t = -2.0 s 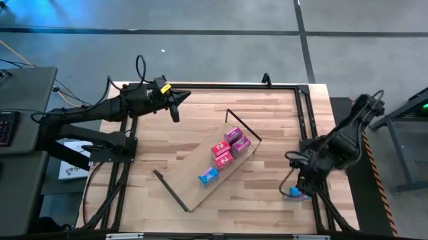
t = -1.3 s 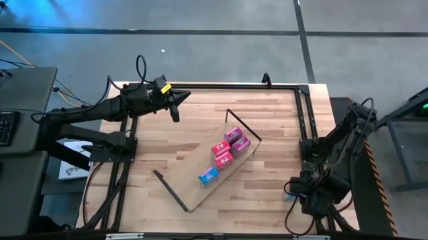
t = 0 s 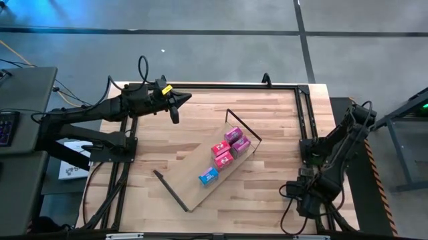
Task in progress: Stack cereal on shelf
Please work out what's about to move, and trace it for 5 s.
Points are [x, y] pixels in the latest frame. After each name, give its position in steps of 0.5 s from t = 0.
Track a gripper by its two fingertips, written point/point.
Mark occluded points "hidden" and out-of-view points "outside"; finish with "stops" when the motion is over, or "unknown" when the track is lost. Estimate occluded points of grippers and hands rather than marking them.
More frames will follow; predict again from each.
blue cereal box: hidden hidden [269, 171] [235, 149] [203, 156] [197, 160] [198, 162] [200, 163] stops
green and white package: hidden hidden hidden [400, 7] [408, 76] hidden hidden hidden hidden hidden hidden
robot's left gripper: [191, 95]/[191, 95] [191, 93]/[191, 93] [187, 78]/[187, 78] [182, 70]/[182, 70] [184, 76]/[184, 76] [188, 102]/[188, 102] [180, 126]/[180, 126] [186, 147]/[186, 147] [186, 159]/[186, 159] [188, 164]/[188, 164] [187, 163]/[187, 163]
robot's right gripper: [299, 202]/[299, 190] [296, 203]/[295, 194] [293, 197]/[293, 192] [242, 152]/[242, 147] [203, 160]/[203, 154] [204, 159]/[203, 154] [207, 160]/[205, 155] [206, 163]/[204, 158] [206, 166]/[203, 160] stops

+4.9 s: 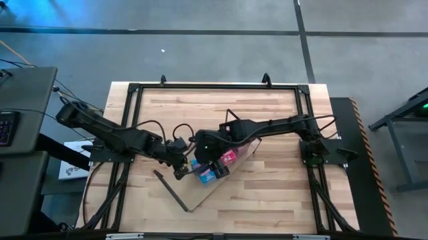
robot's left gripper: [188, 164]/[188, 164] [183, 145]/[183, 145] [191, 149]/[191, 149] [192, 159]/[192, 159] [194, 163]/[194, 163] [193, 163]/[193, 163] [189, 132]/[189, 133] [181, 122]/[181, 122] stops
robot's right gripper: [205, 167]/[201, 158] [226, 158]/[226, 157] [250, 158]/[250, 158] [256, 149]/[256, 149] [256, 149]/[256, 149] [256, 149]/[256, 149] [258, 142]/[258, 142] [260, 140]/[260, 140] [269, 137]/[269, 137] [273, 137]/[273, 137] [272, 138]/[272, 138]

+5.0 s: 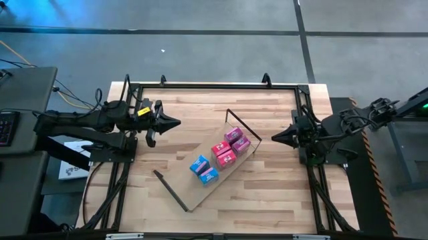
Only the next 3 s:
robot's left gripper: [181, 122]/[181, 122] [177, 124]/[177, 124] [171, 128]/[171, 128] [174, 135]/[174, 135] stops
robot's right gripper: [272, 139]/[272, 139] [269, 139]/[269, 139] [269, 137]/[269, 137] [269, 137]/[269, 137] [271, 141]/[271, 141] [263, 153]/[263, 153] [271, 144]/[271, 144]

